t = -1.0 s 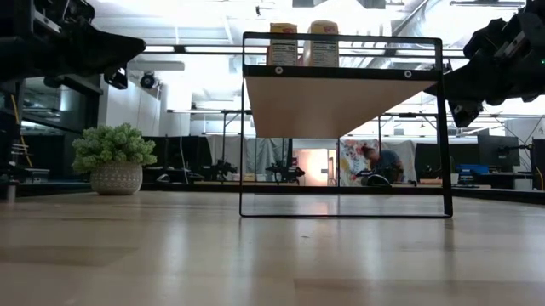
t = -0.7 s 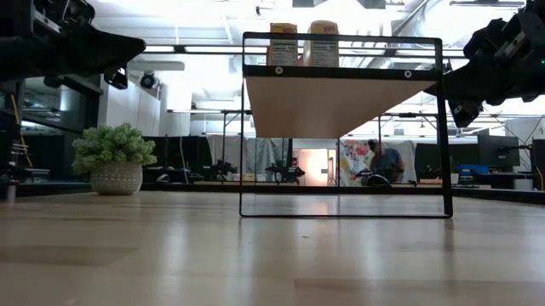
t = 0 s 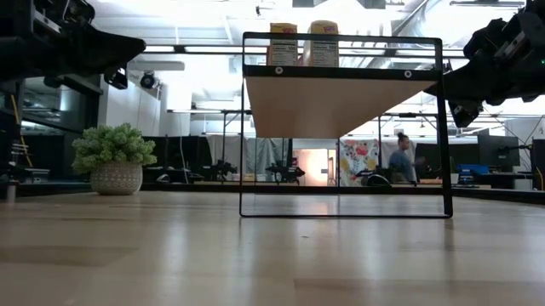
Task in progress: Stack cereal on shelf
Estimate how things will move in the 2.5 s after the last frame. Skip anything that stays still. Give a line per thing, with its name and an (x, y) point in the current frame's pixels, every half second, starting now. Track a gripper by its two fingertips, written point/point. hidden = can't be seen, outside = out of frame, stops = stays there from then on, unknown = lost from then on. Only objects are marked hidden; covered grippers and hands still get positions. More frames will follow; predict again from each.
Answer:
robot's left gripper: (144, 46)/(144, 46) (144, 46)/(144, 46) (139, 38)/(139, 38) (122, 7)/(122, 7) (123, 11)/(123, 11) (123, 11)/(123, 11)

